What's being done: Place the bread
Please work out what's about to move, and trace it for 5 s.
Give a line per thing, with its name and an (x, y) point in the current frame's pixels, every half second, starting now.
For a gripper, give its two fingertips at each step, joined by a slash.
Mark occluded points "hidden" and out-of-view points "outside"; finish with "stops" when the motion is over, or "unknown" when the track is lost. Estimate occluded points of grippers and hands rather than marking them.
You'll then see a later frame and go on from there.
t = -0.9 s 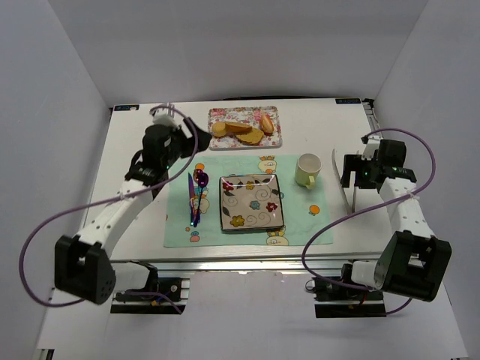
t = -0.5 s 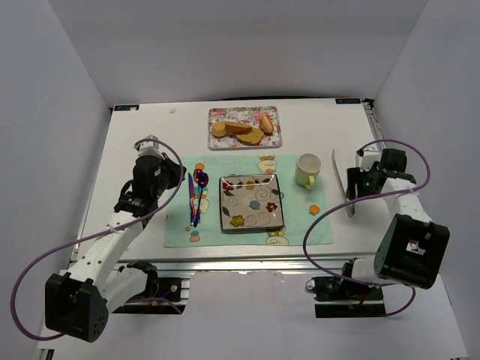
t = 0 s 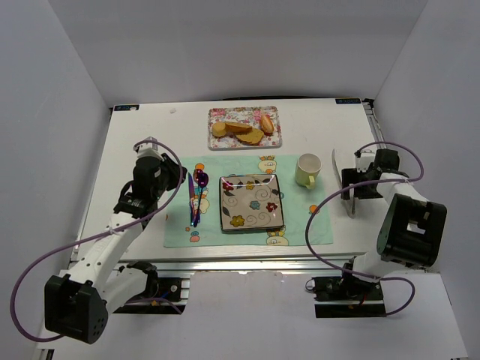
metal tongs: (346, 182) (349, 177) (317, 152) (283, 127) (285, 126) (286, 128) (285, 127) (280, 172) (278, 188) (270, 157) (264, 139)
oblong bread roll: (266, 124) (266, 124) (266, 124) (265, 124) (265, 124) (267, 124) (261, 120) (249, 171) (248, 192) stops
robot's right gripper: (343, 197)/(364, 195) (347, 183)/(353, 183) (333, 139)/(339, 136) (292, 127)/(298, 122) (282, 132)/(290, 127) (284, 132)/(293, 126) (287, 134)/(290, 132) (285, 133)/(288, 131) (282, 196)/(284, 193) (278, 187)/(282, 177) (265, 143)/(269, 136)

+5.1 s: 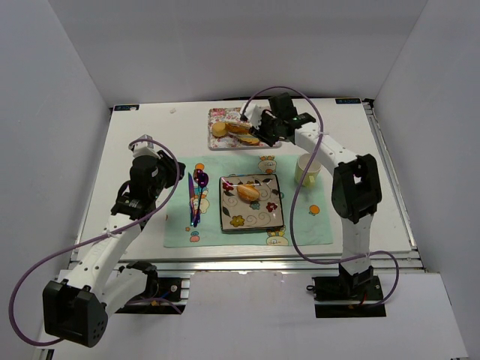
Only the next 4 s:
metal tongs: (263, 135) (263, 134) (263, 133) (263, 133) (271, 146) (288, 187) (293, 190) (308, 167) (349, 148)
crusty bread slice: (238, 128) (238, 128) (238, 126) (238, 125) (245, 138) (262, 178) (271, 188) stops
robot's right gripper: (261, 140)/(264, 131) (260, 136)/(263, 128) (260, 135)/(263, 126) (261, 136)/(262, 132) (277, 150)/(279, 146) (295, 198)/(297, 194) (294, 199)/(299, 190) (304, 155)/(305, 154) (348, 186)/(352, 186)

